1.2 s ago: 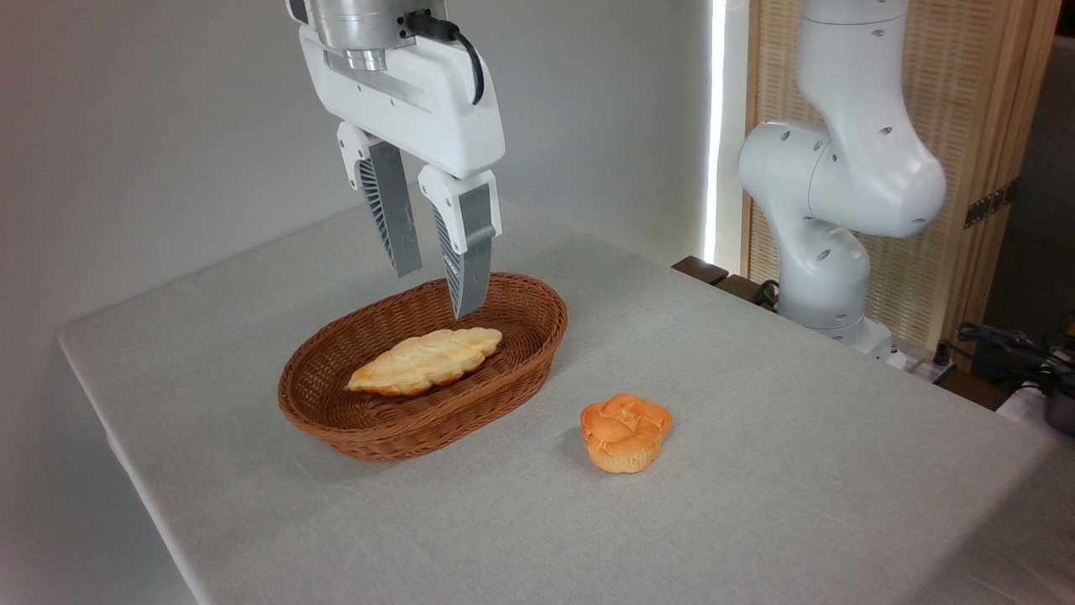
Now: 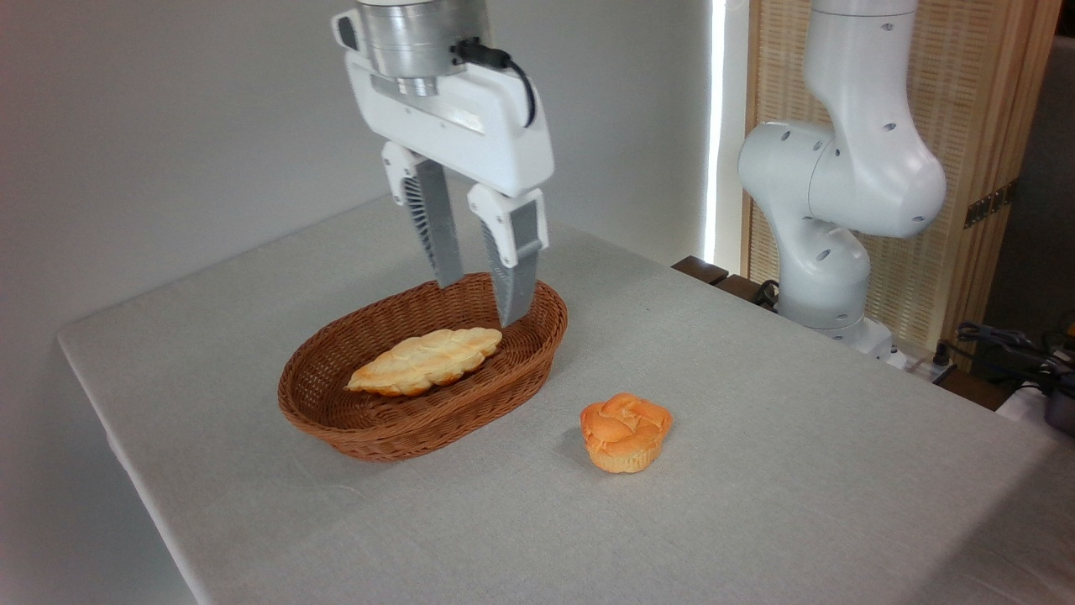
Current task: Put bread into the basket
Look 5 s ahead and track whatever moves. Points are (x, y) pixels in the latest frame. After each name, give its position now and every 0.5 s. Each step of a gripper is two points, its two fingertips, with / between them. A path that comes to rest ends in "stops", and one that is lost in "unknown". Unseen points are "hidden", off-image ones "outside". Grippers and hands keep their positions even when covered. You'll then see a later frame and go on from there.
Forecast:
orange muffin: (625, 432) (625, 432) (625, 432) (625, 432) (625, 432) (625, 432) (625, 432) (624, 433) (570, 353) (503, 294) (453, 306)
white gripper with gray fingers: (450, 282)/(514, 321) (511, 328)/(568, 366) (573, 373)/(621, 410) (582, 386)/(630, 424) (591, 398)/(638, 438) (598, 409)/(645, 449) (601, 413)/(645, 450) (609, 420)/(639, 444) (557, 341)/(585, 360) (489, 282)/(518, 300) (440, 294)/(468, 312)

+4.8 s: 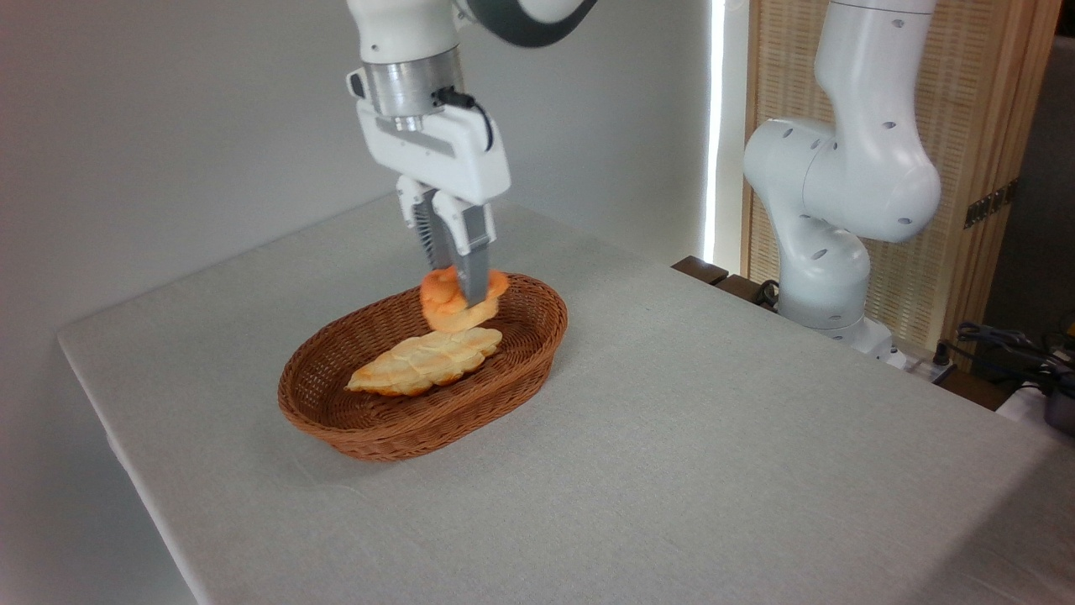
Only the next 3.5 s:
orange muffin: (462, 297) (440, 318) (449, 343) stops
white gripper with gray fingers: (448, 284)/(477, 302) (427, 309)/(454, 326) (424, 308)/(462, 334) (421, 301)/(465, 331) (416, 273)/(469, 306) (424, 254)/(483, 291) (408, 255)/(468, 292) (399, 262)/(456, 299)

